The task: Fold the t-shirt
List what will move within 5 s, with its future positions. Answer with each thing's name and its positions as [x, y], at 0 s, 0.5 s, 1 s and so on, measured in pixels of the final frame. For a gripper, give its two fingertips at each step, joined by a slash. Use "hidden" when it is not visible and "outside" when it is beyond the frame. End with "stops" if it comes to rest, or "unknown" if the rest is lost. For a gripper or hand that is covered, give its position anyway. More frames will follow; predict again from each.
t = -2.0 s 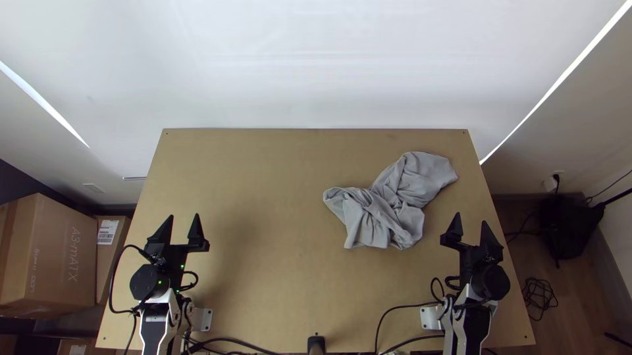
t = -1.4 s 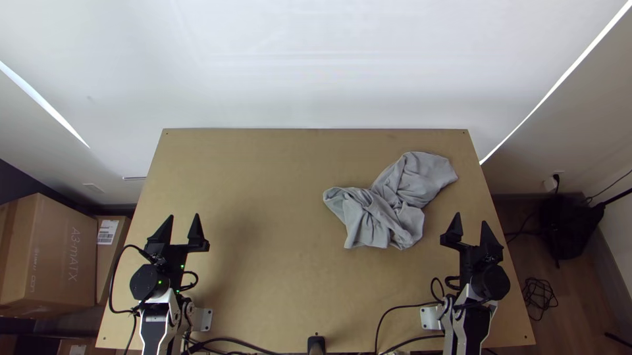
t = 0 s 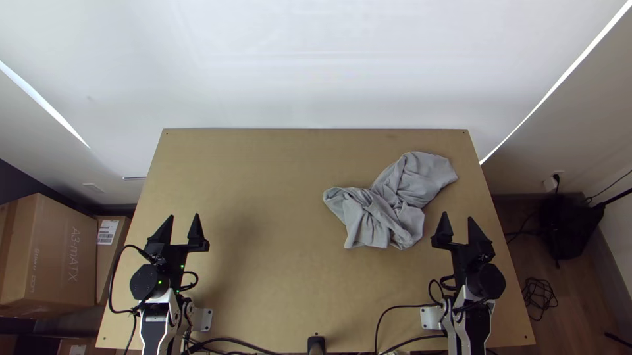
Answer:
grey t-shirt: [392, 201] [392, 201] [392, 201] [392, 201] [392, 201] [391, 201] [388, 199] [383, 193] [383, 188] [381, 182] [367, 158]
robot's left gripper: [177, 215]/[206, 215] [178, 216]/[207, 217] [177, 190]/[207, 190] [187, 180]/[217, 184] [187, 183]/[217, 187] [188, 182]/[218, 185] [218, 180]/[246, 189] [267, 185]/[291, 199] [308, 201]/[329, 214] [323, 214]/[343, 227] [334, 209]/[352, 222]
robot's right gripper: [443, 211]/[470, 216] [439, 211]/[467, 216] [428, 205]/[462, 200] [398, 230]/[423, 212] [394, 245]/[416, 224] [394, 229]/[418, 210] [373, 161]/[404, 144] [353, 135]/[384, 120] [373, 111]/[407, 99] [377, 107]/[412, 95] [381, 104]/[417, 93]

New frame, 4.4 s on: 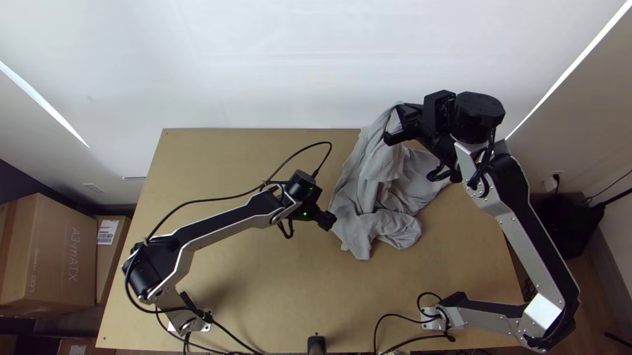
grey t-shirt: [384, 186] [370, 162] [356, 138] [342, 114] [325, 161] [308, 207] [315, 230] [324, 238] [330, 239] [333, 234] [334, 232]
robot's left gripper: [320, 213]/[340, 227] [333, 209]/[352, 222] [301, 166]/[322, 173] [208, 88]/[237, 91] [63, 84]/[103, 90] [160, 102]/[193, 111] [277, 131]/[302, 144] [334, 152]/[354, 167] [354, 154]/[374, 167] [347, 148]/[367, 159] [320, 118]/[343, 128]
robot's right gripper: [377, 107]/[412, 96] [379, 107]/[414, 96] [410, 96]/[448, 88] [440, 47]/[488, 38] [503, 39]/[552, 25] [446, 155]/[484, 146] [428, 205]/[460, 204] [437, 207]/[463, 217] [437, 194]/[459, 207] [456, 149]/[478, 163] [413, 143]/[432, 153]

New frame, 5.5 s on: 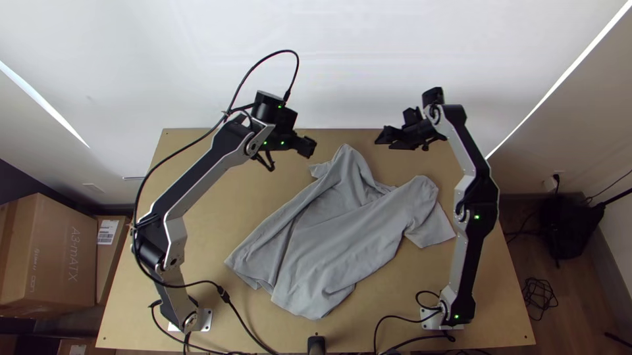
grey t-shirt: [334, 232] [334, 232] [334, 232] [335, 231] [335, 231] [339, 230] [343, 219] [348, 170] [353, 109] [318, 128] [322, 258]
robot's left gripper: [298, 137]/[321, 149] [265, 155]/[288, 171] [232, 196]/[252, 215] [225, 233]/[240, 253] [227, 251]/[240, 271] [236, 256]/[248, 277] [233, 218]/[252, 234] [206, 133]/[236, 144] [142, 44]/[188, 49] outside/[52, 75] [94, 172]/[136, 176]
robot's right gripper: [370, 142]/[388, 147] [342, 147]/[358, 148] [337, 149]/[353, 150] [339, 150]/[355, 152] [342, 144]/[359, 147] [349, 140]/[366, 143] [409, 142]/[409, 142] [458, 111]/[458, 111] [516, 25]/[555, 24] [619, 79]/[619, 79] [515, 145]/[519, 145]

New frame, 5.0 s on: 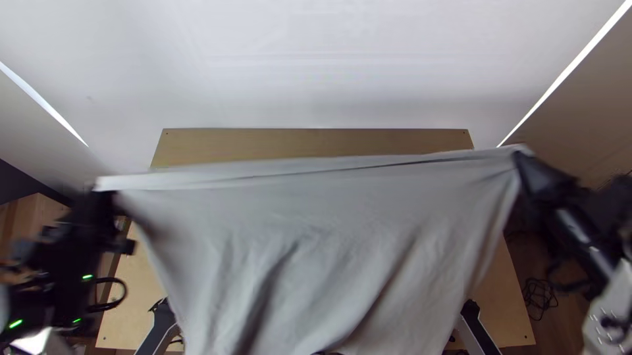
grey t-shirt: [322, 258] [322, 272] [321, 256] [319, 226] [318, 212] stops
robot's left gripper: [94, 172]/[136, 176] [191, 205]/[220, 208] [211, 185]/[235, 184] [218, 153]/[241, 151] [212, 137]/[235, 134] [179, 115]/[208, 112] [160, 128]/[192, 125] [162, 131]/[195, 130] [165, 137]/[198, 136] [200, 201]/[226, 219] [212, 249]/[230, 272]
robot's right gripper: [515, 145]/[519, 145] [420, 194]/[420, 194] [402, 178]/[402, 178] [393, 142]/[393, 142] [390, 116]/[410, 122] [432, 114]/[454, 129] [420, 222]/[444, 237] [408, 250]/[432, 261] [399, 246]/[421, 255] [396, 244]/[418, 251] [395, 244]/[417, 252]

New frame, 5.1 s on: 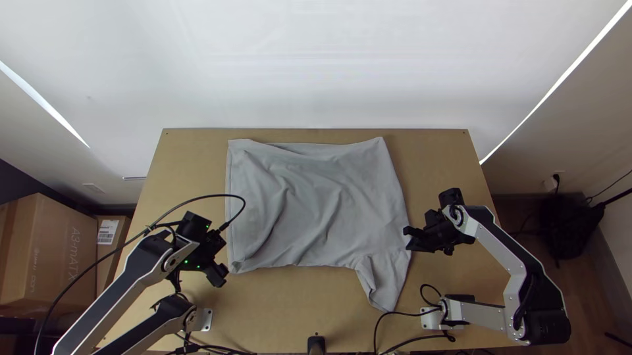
grey t-shirt: [318, 209] [318, 209] [319, 208] [321, 206] [324, 196] [320, 161] [316, 116] [326, 95] [328, 126] [324, 191] [320, 256]
robot's left gripper: [213, 253]/[230, 275] [221, 257]/[237, 279] [225, 261]/[240, 281] [222, 243]/[240, 259] [213, 207]/[237, 216] [183, 149]/[213, 152] [142, 71]/[180, 69] [70, 28]/[117, 21] outside [136, 165]/[172, 162] [190, 180]/[217, 178]
robot's right gripper: [395, 244]/[417, 252] [393, 243]/[416, 251] [394, 243]/[416, 251] [400, 239]/[422, 248] [417, 222]/[441, 230] [435, 152]/[461, 159] [457, 55]/[486, 63] outside/[572, 9] outside [445, 145]/[474, 150] [406, 170]/[429, 176]

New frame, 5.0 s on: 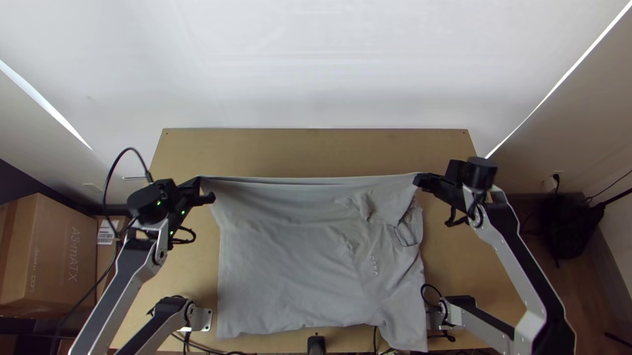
grey t-shirt: [320, 256] [321, 240] [322, 224] [323, 213] [323, 213] [323, 218] stops
robot's left gripper: [190, 180]/[217, 178] [206, 163]/[230, 160] [214, 147]/[237, 144] [215, 138]/[238, 134] [211, 147]/[234, 142] [216, 168]/[239, 162] [222, 180]/[244, 175] [217, 191]/[240, 186] [194, 185]/[220, 180] [184, 190]/[211, 185] [182, 188]/[210, 183]
robot's right gripper: [406, 170]/[429, 176] [393, 150]/[415, 157] [391, 138]/[411, 145] [389, 124]/[409, 132] [390, 139]/[411, 148] [392, 154]/[414, 162] [389, 171]/[411, 179] [400, 171]/[423, 178] [417, 184]/[441, 196] [411, 244]/[436, 253] [406, 250]/[430, 260]

